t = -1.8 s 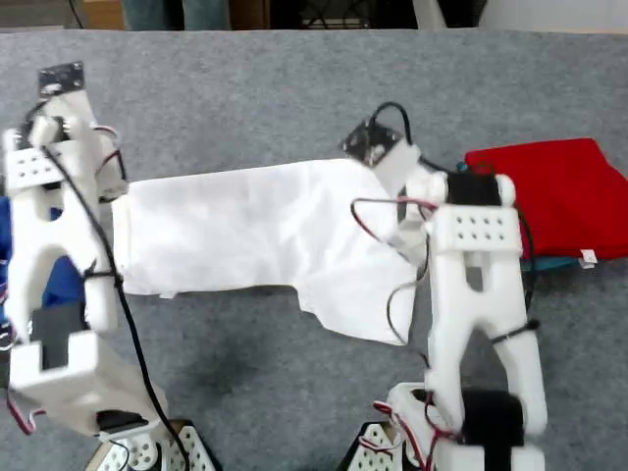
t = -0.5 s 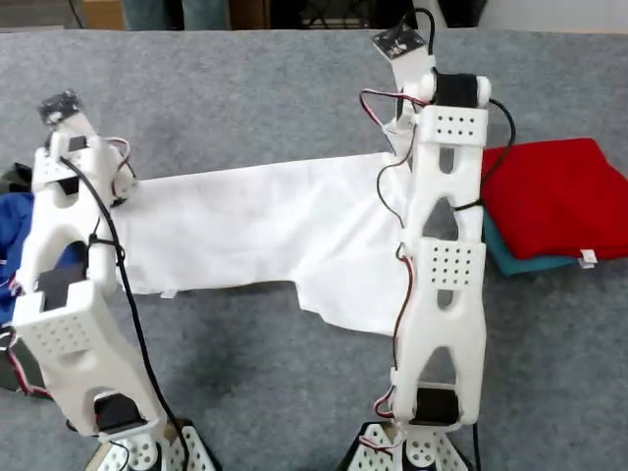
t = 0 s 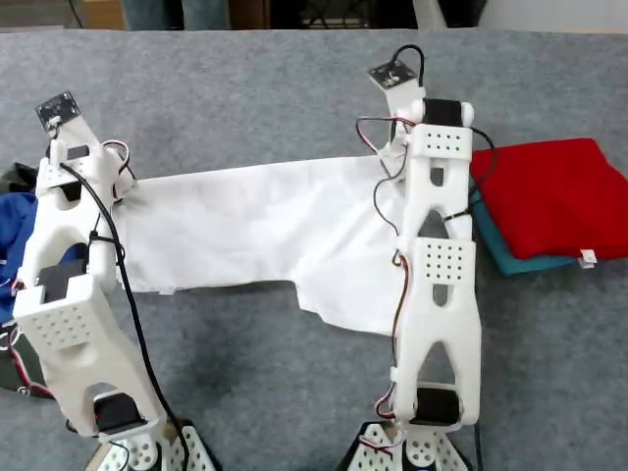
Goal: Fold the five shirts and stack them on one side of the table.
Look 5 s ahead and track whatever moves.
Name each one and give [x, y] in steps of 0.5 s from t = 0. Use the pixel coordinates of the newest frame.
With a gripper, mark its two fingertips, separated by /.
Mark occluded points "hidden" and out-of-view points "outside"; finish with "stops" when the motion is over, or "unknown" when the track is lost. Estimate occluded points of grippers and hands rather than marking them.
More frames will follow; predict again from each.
white shirt: [280, 232] [280, 232] [280, 232] [280, 232] [280, 232] [279, 232] [277, 230] [269, 222] stops
right gripper: [394, 176]/[402, 172] [408, 159]/[419, 155] [400, 195]/[411, 185] [376, 294]/[383, 279] [365, 332]/[370, 315] [366, 318]/[369, 303] [367, 292]/[370, 284] [358, 237]/[363, 230] [340, 218]/[347, 210] [325, 221]/[333, 211] [310, 225]/[319, 212]

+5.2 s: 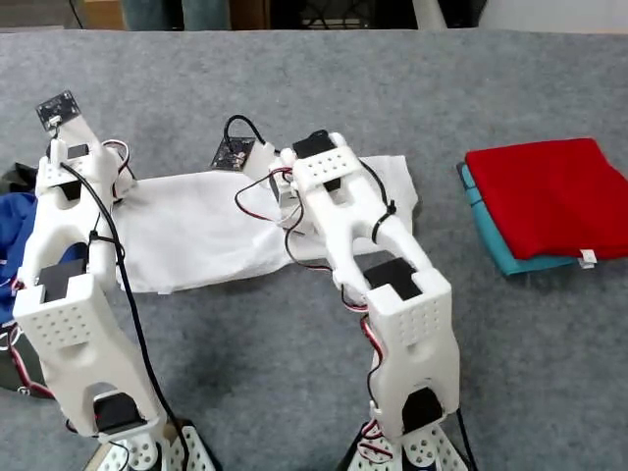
white shirt: [265, 220] [265, 220] [265, 220] [265, 220] [265, 220] [278, 218] [294, 215] [312, 212] [329, 207] [339, 205] [345, 205]
left gripper: [120, 202]/[114, 206] [122, 203]/[112, 208] [119, 210]/[93, 224] [132, 232]/[88, 246] [144, 252]/[99, 259] [185, 238]/[152, 242] [232, 217]/[214, 218] [284, 197]/[277, 196] [336, 193]/[329, 191] [368, 202]/[361, 200] [358, 209]/[349, 209]
right gripper: [304, 227]/[313, 213] [329, 189]/[341, 180] [371, 189]/[384, 182] [407, 196]/[422, 194] [414, 198]/[430, 196] [460, 189]/[476, 189] [517, 178]/[534, 181] [563, 169]/[581, 174] [569, 171]/[586, 176] [574, 175]/[592, 179] [544, 176]/[562, 180]

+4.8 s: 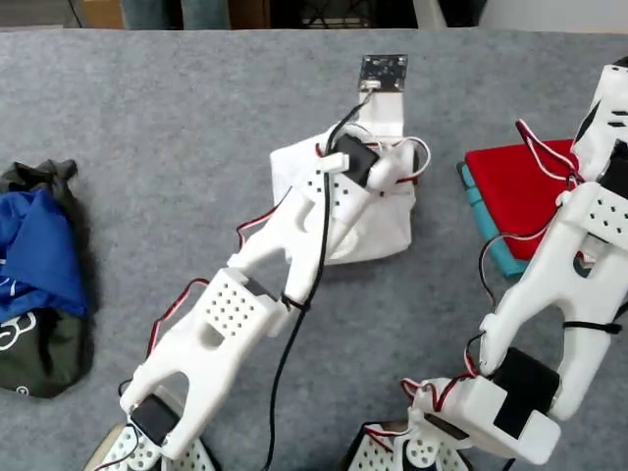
left gripper: [388, 207]/[380, 206] [314, 212]/[303, 212] [240, 218]/[226, 219] [181, 221]/[166, 223] [185, 217]/[173, 218] [192, 216]/[184, 217] stops
right gripper: [578, 177]/[596, 182] [494, 176]/[510, 177] [410, 176]/[425, 172] [345, 179]/[360, 170] [356, 194]/[379, 182] [389, 212]/[416, 199] [407, 237]/[432, 221] [389, 207]/[409, 195] [393, 231]/[418, 218] [402, 218]/[430, 206] [394, 224]/[421, 212]

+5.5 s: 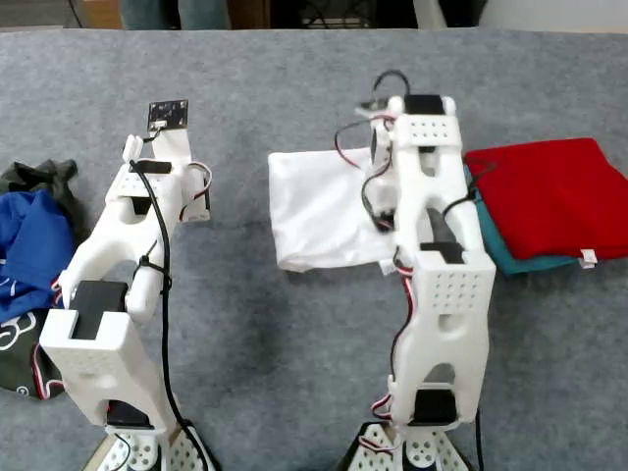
left gripper: [192, 216]/[184, 217] [192, 216]/[184, 217] [192, 216]/[184, 217] [201, 217]/[192, 218] [257, 196]/[246, 195] [293, 182]/[272, 183] [285, 177]/[266, 178] [280, 191]/[266, 190] [293, 220]/[276, 219] [296, 252]/[281, 253] [285, 265]/[273, 267]
right gripper: [386, 231]/[413, 218] [429, 240]/[455, 229] [409, 234]/[435, 222] [409, 251]/[436, 238] [417, 241]/[442, 231] [416, 253]/[439, 242] [429, 241]/[449, 232] [436, 206]/[452, 201] [425, 179]/[438, 174] [411, 169]/[421, 165] [405, 169]/[414, 165]

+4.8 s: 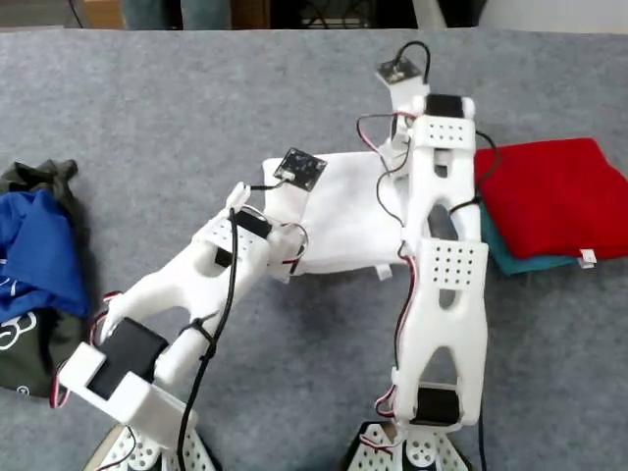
white shirt: [346, 212] [346, 212] [346, 212] [346, 212] [346, 212] [346, 212] [346, 212] [346, 212] [354, 206] [394, 179] [484, 174]
left gripper: [292, 275]/[281, 278] [271, 247]/[258, 246] [266, 220]/[254, 218] [268, 208]/[258, 208] [261, 205]/[251, 206] [250, 202]/[240, 202] [241, 199]/[232, 199] stops
right gripper: [399, 174]/[407, 170] [418, 160]/[428, 156] [430, 178]/[446, 172] [420, 238]/[439, 230] [407, 264]/[427, 258] [398, 257]/[422, 256] [386, 251]/[413, 255] [382, 251]/[404, 262] [404, 246]/[411, 249] [439, 208]/[447, 211] [543, 188]/[550, 193]

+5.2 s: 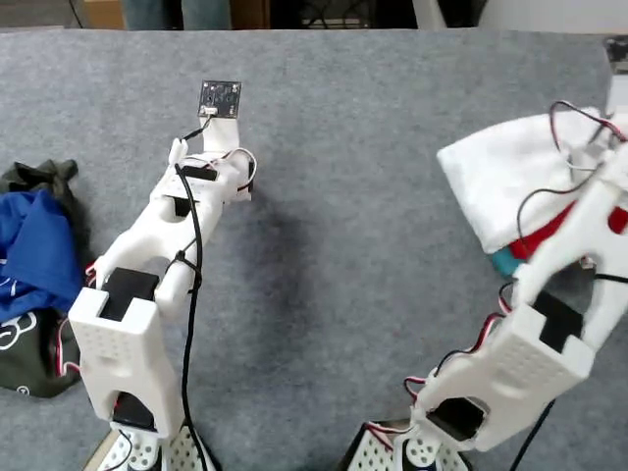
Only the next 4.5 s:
white shirt: [526, 175] [550, 185] [548, 192] stops
left gripper: [240, 199]/[231, 199] [240, 199]/[231, 199] [236, 197]/[226, 198] [182, 197]/[168, 199] [87, 227]/[68, 232] [24, 292]/[6, 300] [36, 274]/[22, 281] [52, 283]/[39, 288] [68, 291]/[56, 296] [83, 300]/[73, 304]
right gripper: [592, 183]/[599, 187] [618, 193]/[625, 198] [614, 195]/[624, 201] [598, 199]/[615, 205] [579, 193]/[597, 198] [570, 172]/[588, 177] [581, 167]/[600, 173] [559, 178]/[579, 182] [538, 190]/[559, 192] [516, 201]/[539, 201]

